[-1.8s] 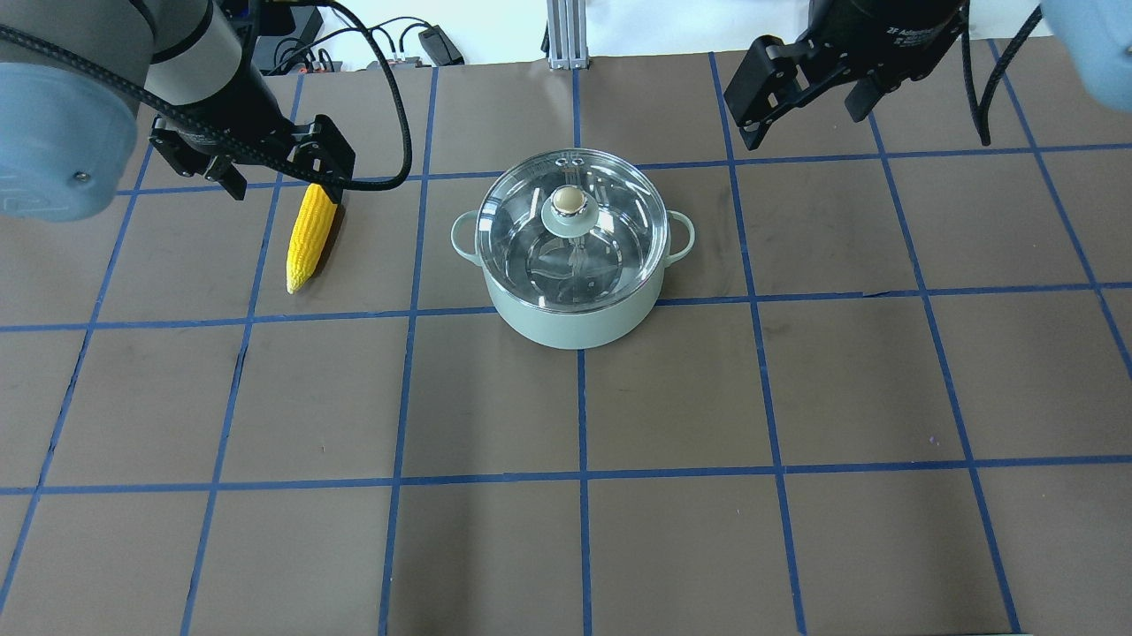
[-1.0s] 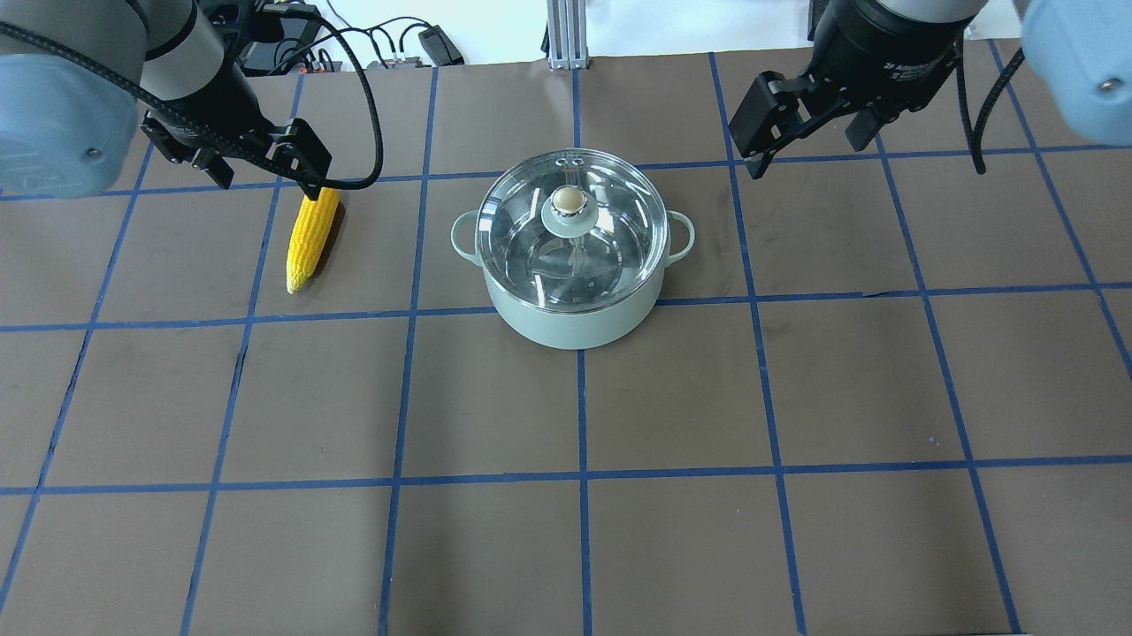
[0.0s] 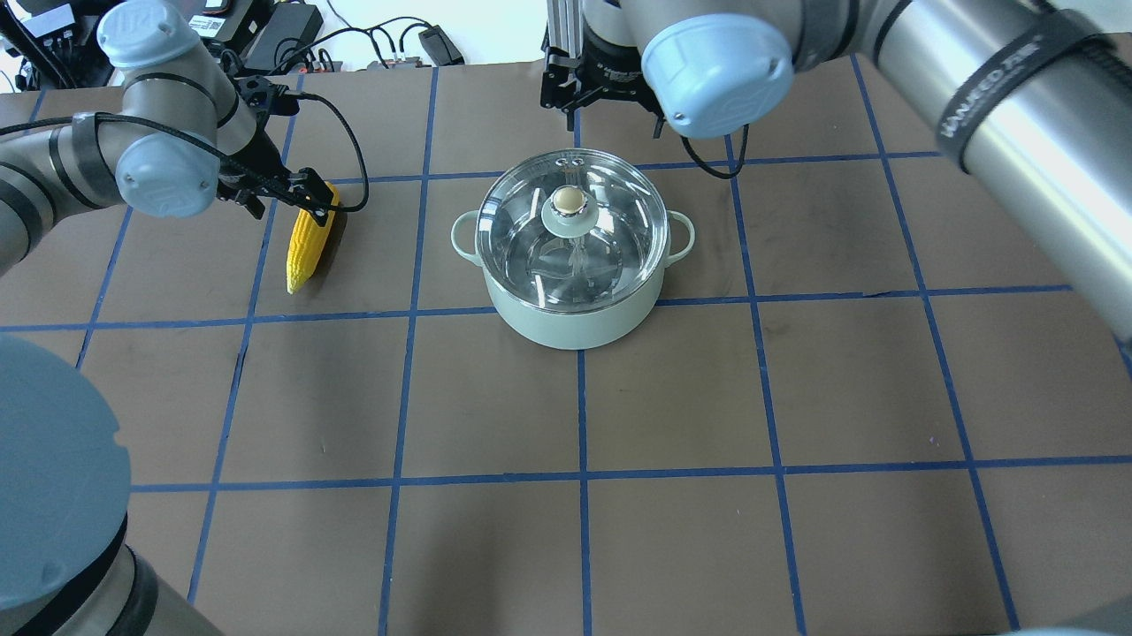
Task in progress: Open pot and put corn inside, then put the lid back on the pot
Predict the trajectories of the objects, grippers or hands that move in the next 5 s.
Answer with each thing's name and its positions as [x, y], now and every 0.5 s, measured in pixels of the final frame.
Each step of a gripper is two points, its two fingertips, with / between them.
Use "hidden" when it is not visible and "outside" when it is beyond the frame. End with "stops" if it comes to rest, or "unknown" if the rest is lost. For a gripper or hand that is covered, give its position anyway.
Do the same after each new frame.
yellow corn cob: [311, 235] [311, 235] [313, 235] [312, 231] [303, 207] [348, 169] [451, 178] [527, 202] [557, 231] [564, 242] [571, 247]
glass pot lid with knob: [571, 228] [571, 228] [571, 228] [579, 218] [682, 182] [936, 150] [1012, 157] [1042, 161] [1042, 161] [1039, 167] [1035, 173]
robot's left gripper: [261, 212]/[319, 218] [286, 231]/[340, 236] [295, 235]/[345, 240] [307, 235]/[332, 238] [279, 215]/[308, 215] [330, 171]/[354, 169] [443, 164]/[468, 160] [527, 201]/[552, 196] [551, 227]/[575, 224] [552, 235]/[577, 232] [530, 229]/[595, 219]
robot's right gripper: [578, 119]/[658, 128] [515, 174]/[584, 186] [524, 201]/[589, 209] [538, 204]/[576, 208] [603, 157]/[645, 160] [869, 123]/[914, 119] [1002, 140]/[1048, 134] [1009, 142]/[1055, 136] [1008, 142]/[1054, 137] [1006, 147]/[1052, 141] [1005, 152]/[1051, 147]

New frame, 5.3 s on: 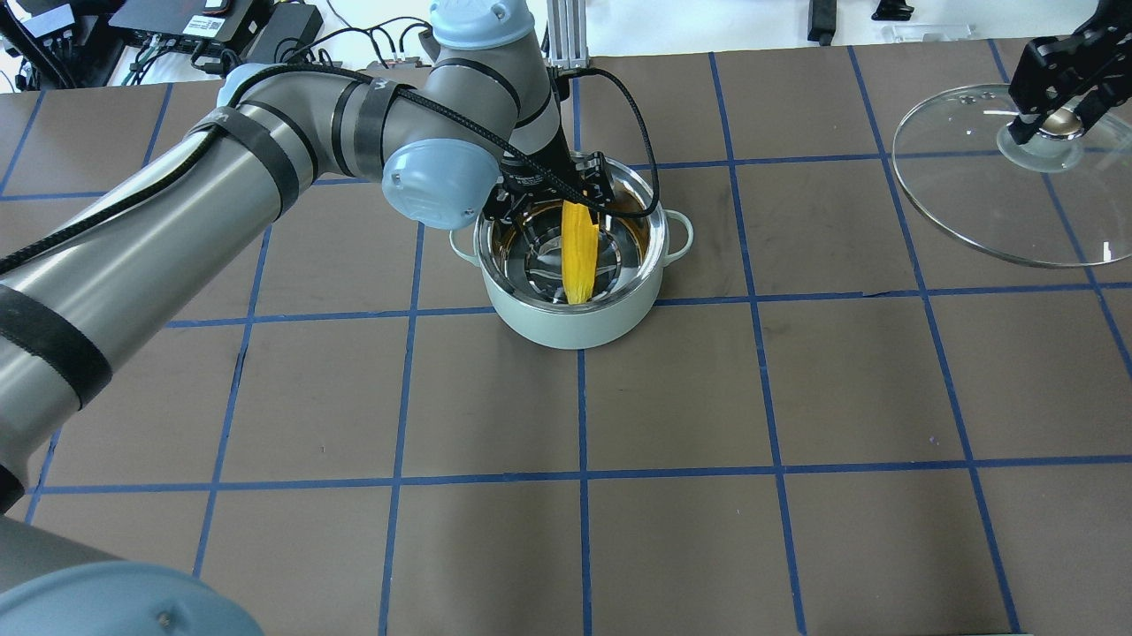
glass pot lid with knob: [1031, 173] [967, 159] [825, 151] [599, 198] [564, 221] stops
robot's left gripper: [524, 228]/[592, 218] [469, 207]/[541, 198] [322, 182]/[401, 177] [244, 178]/[331, 173] [231, 177]/[321, 171] stops
robot's right gripper: [1002, 152]/[1048, 148] [928, 133]/[975, 130] [751, 125]/[796, 126] [577, 164]/[618, 168] [531, 195]/[570, 200] [530, 202]/[569, 206] [532, 204]/[571, 208] [534, 209]/[573, 212] [536, 213]/[574, 216] [533, 206]/[572, 209] [533, 202]/[571, 206]

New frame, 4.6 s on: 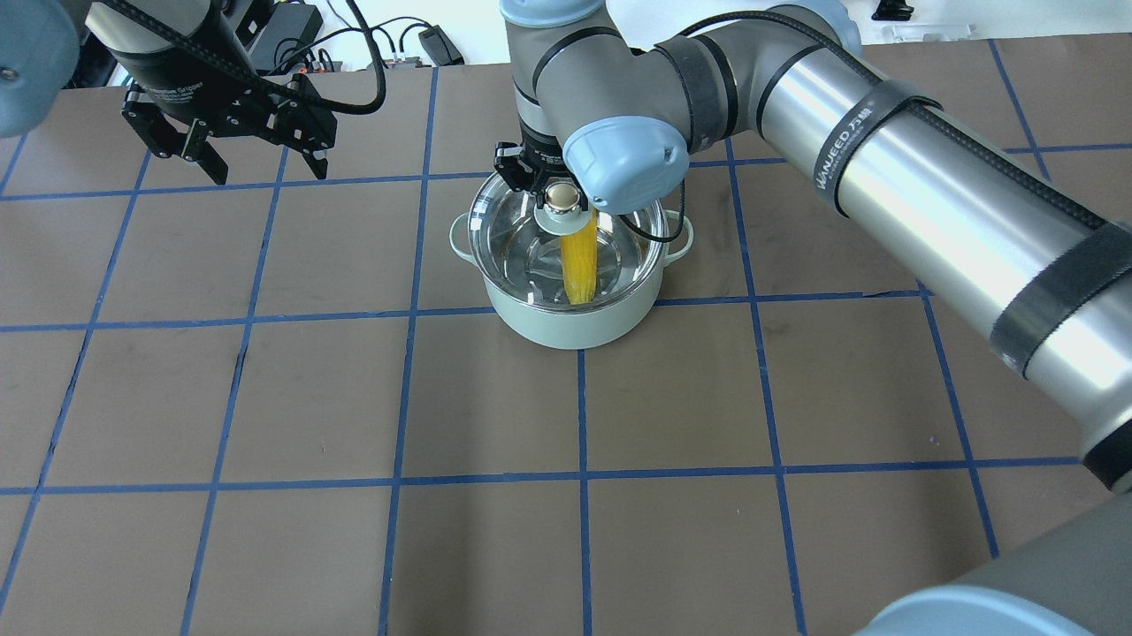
robot's right gripper: [533, 204]/[571, 207] [533, 202]/[572, 206] [539, 206]/[581, 210] [536, 206]/[581, 211] [531, 206]/[569, 211] [520, 202]/[576, 208] [537, 174]/[608, 180] [670, 141]/[761, 137] [756, 155]/[855, 145] [779, 152]/[877, 144] [781, 150]/[879, 142]

